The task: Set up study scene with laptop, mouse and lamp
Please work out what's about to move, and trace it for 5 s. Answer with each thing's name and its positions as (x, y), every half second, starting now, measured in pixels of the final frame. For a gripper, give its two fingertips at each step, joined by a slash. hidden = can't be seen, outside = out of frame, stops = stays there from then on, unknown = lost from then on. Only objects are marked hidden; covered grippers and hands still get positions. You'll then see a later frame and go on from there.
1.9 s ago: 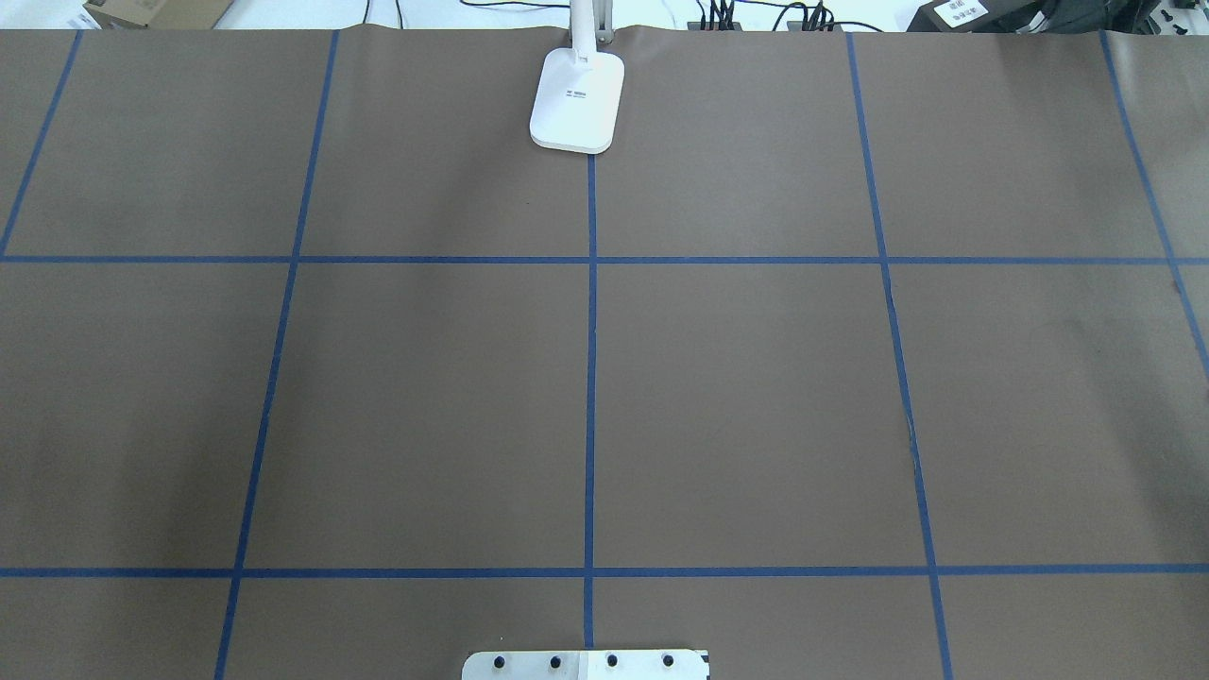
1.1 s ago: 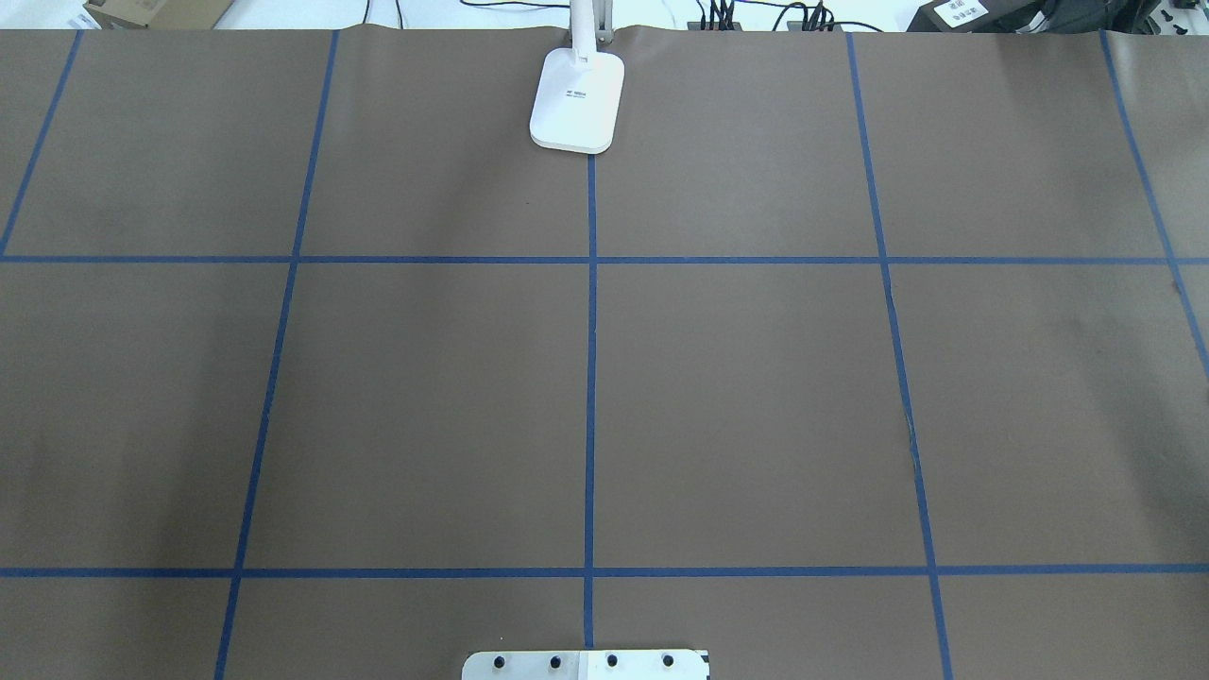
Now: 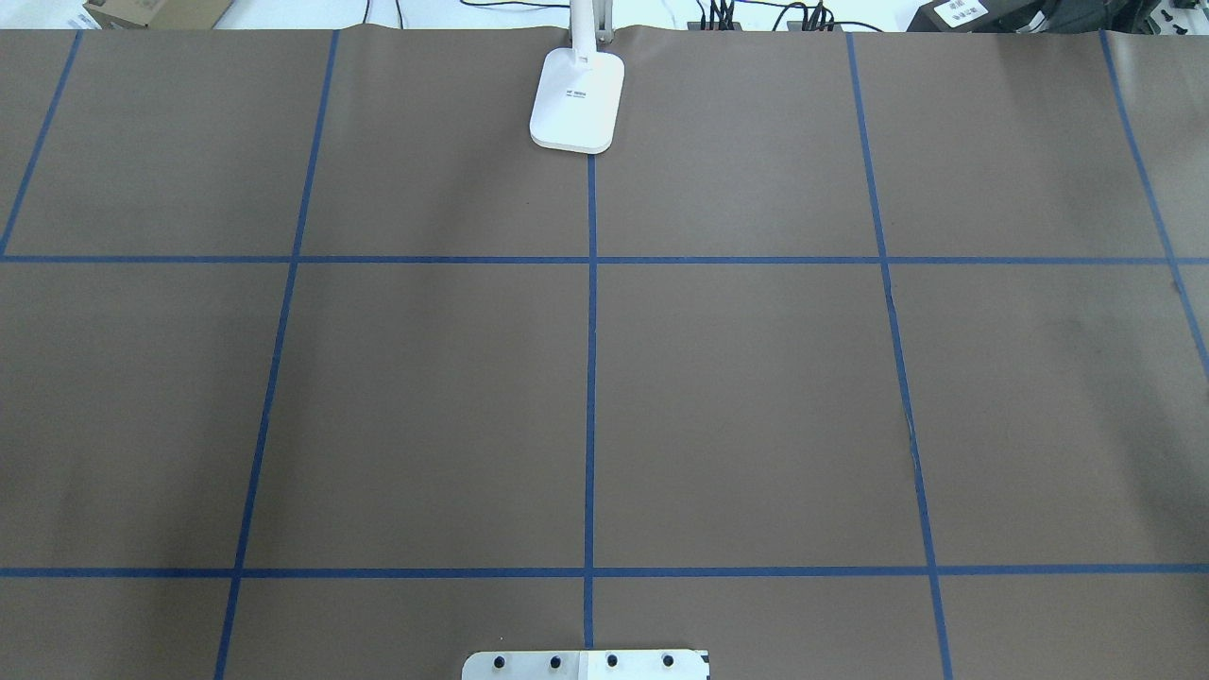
robot's right gripper: outside outside outside outside outside (1201, 281)/outside (1197, 277)/outside (1196, 275)/outside (1195, 275)/outside (1192, 279)/outside (1186, 284)/outside

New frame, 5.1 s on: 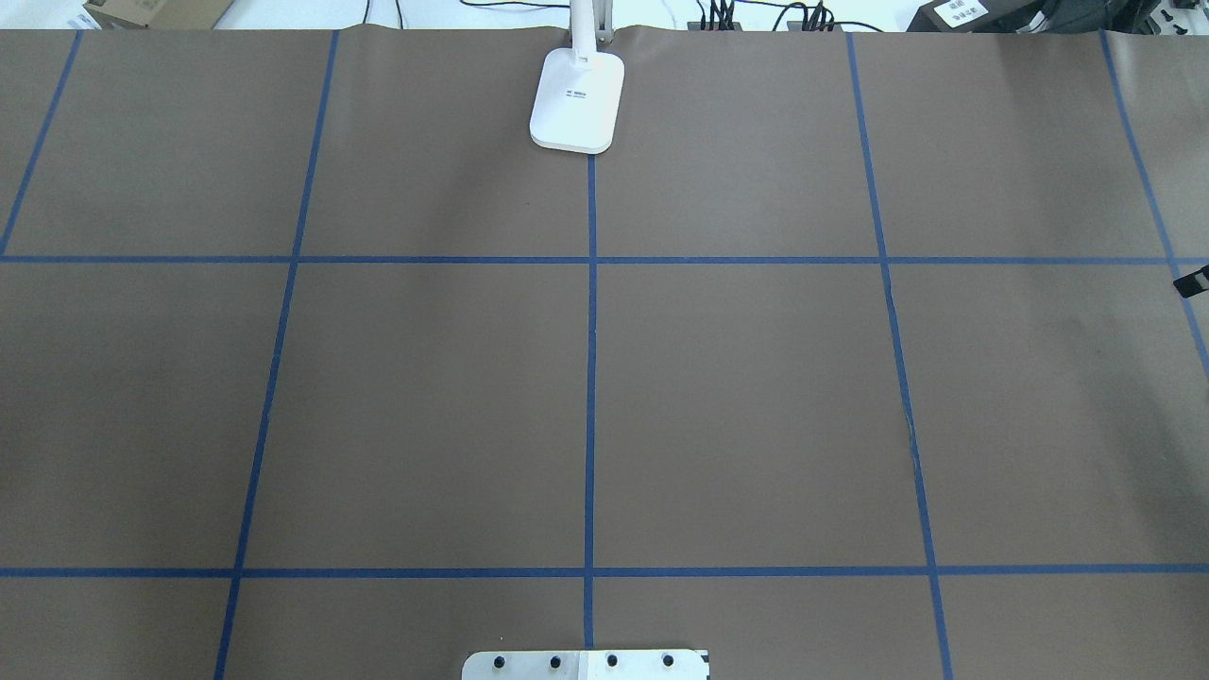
open gray laptop: hidden hidden hidden hidden (2, 393) (34, 323) (218, 251) (445, 234) (486, 234) (496, 218) (487, 212)
robot's left gripper: outside outside outside outside outside outside (149, 102)/(151, 97) (387, 108)/(389, 104) (472, 100)/(473, 96) (470, 91)/(470, 88) (463, 88)/(464, 85)
robot's right gripper: (1185, 286)/outside (1177, 291)/outside (1173, 295)/outside (1168, 298)/outside (1164, 294)/outside stops

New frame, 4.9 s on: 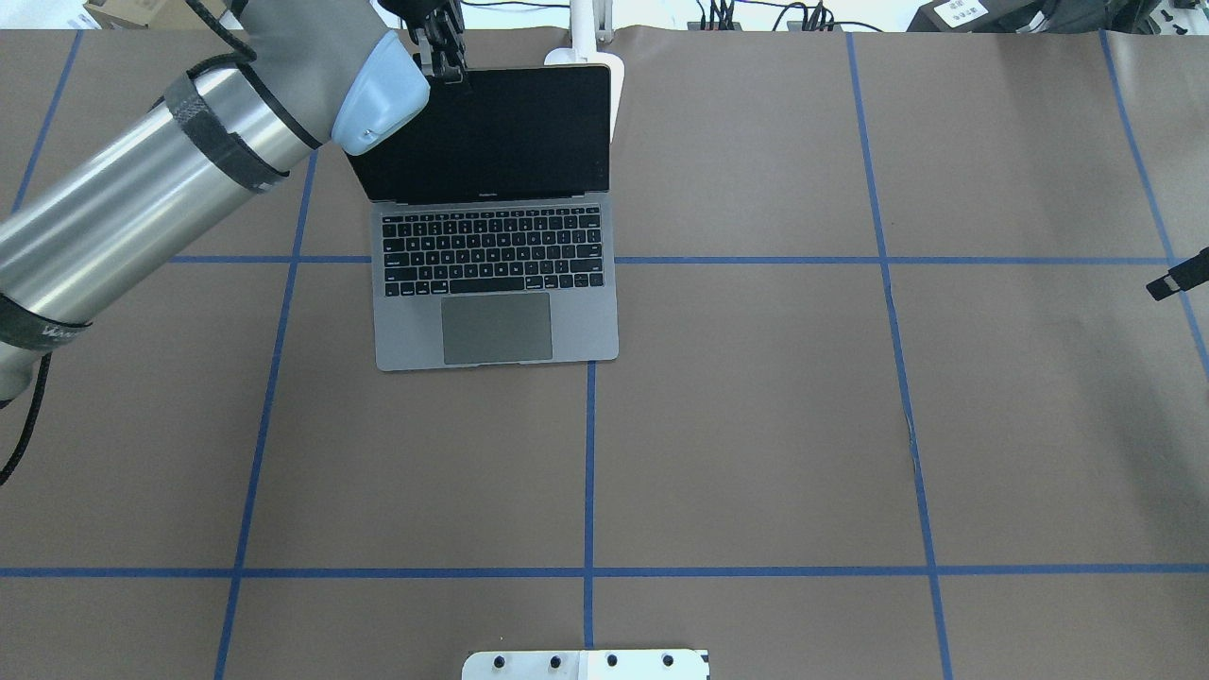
robot's left gripper: (463, 90)/(464, 86) (464, 85)/(465, 81) (461, 95)/(463, 73) (412, 135)/(425, 60) (302, 203)/(333, 118) (143, 290)/(213, 222) outside/(38, 281) outside outside outside outside
robot's right gripper: (1159, 289)/(1206, 266) (1160, 290)/(1207, 268) (1160, 291)/(1207, 269) (1158, 289)/(1206, 267) (1157, 286)/(1204, 262) (1169, 312)/outside outside outside outside outside outside

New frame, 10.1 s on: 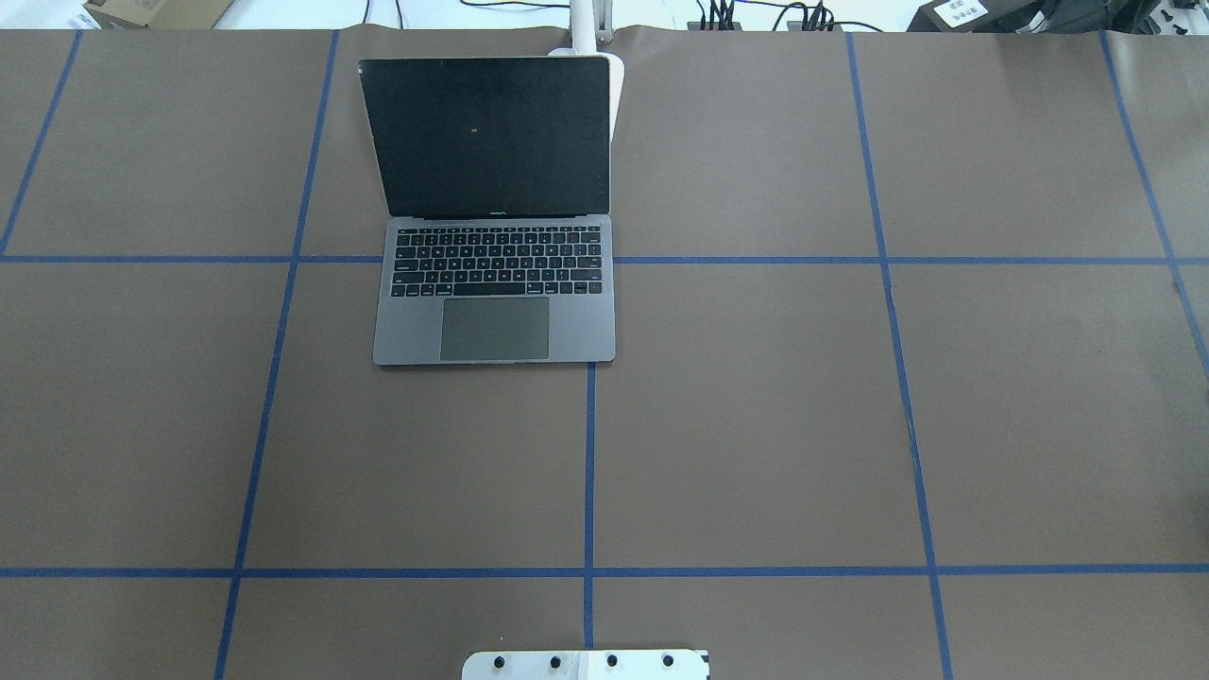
black mouse pad: hidden hidden hidden hidden hidden hidden hidden hidden (1205, 404) (1188, 361) (1117, 337)
robot's right gripper: outside outside outside outside outside outside outside outside outside outside (1059, 282)/(1059, 282)

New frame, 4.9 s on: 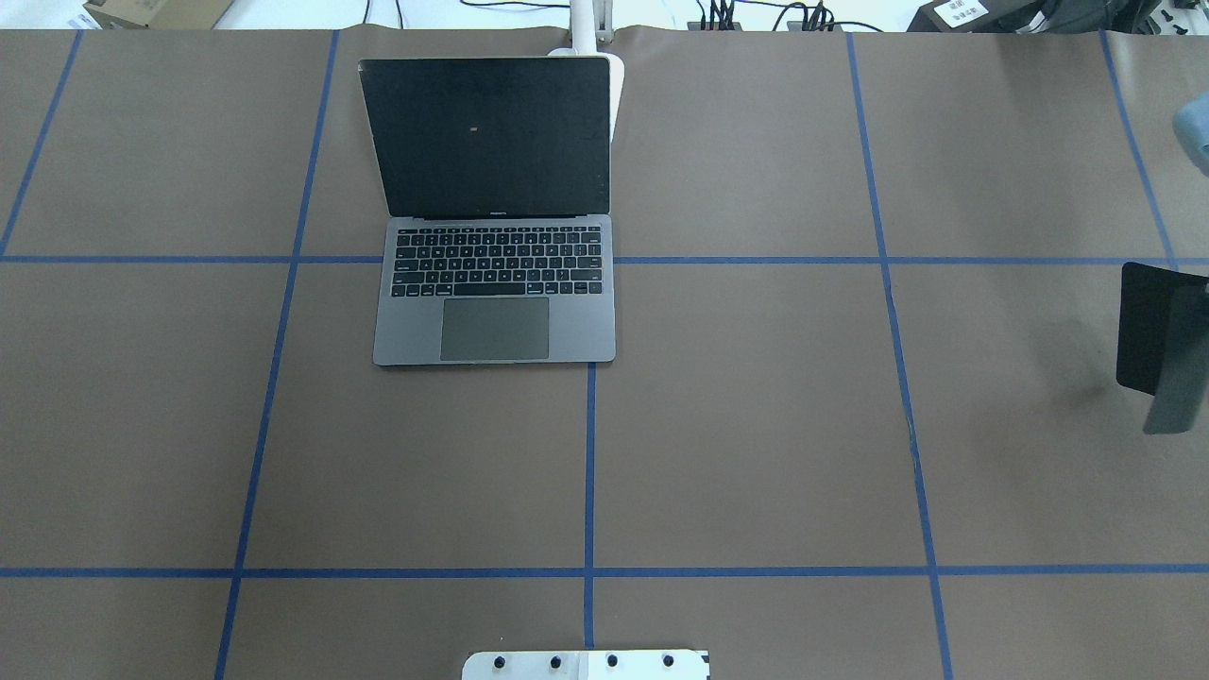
black mouse pad: (1166, 344) (999, 319) (912, 319) (847, 285) (816, 266) (793, 256) (776, 272) (762, 278) (760, 286) (759, 293) (756, 299)
robot's right gripper: (1109, 291)/(1109, 291) (964, 274)/(964, 274) (881, 269)/(882, 269) (828, 234)/(828, 234) (794, 210)/(794, 210) (759, 209)/(759, 209) (740, 224)/(740, 224) (716, 223)/(720, 225) (706, 219)/(713, 223) (699, 213)/(711, 221) (698, 191)/(715, 207)

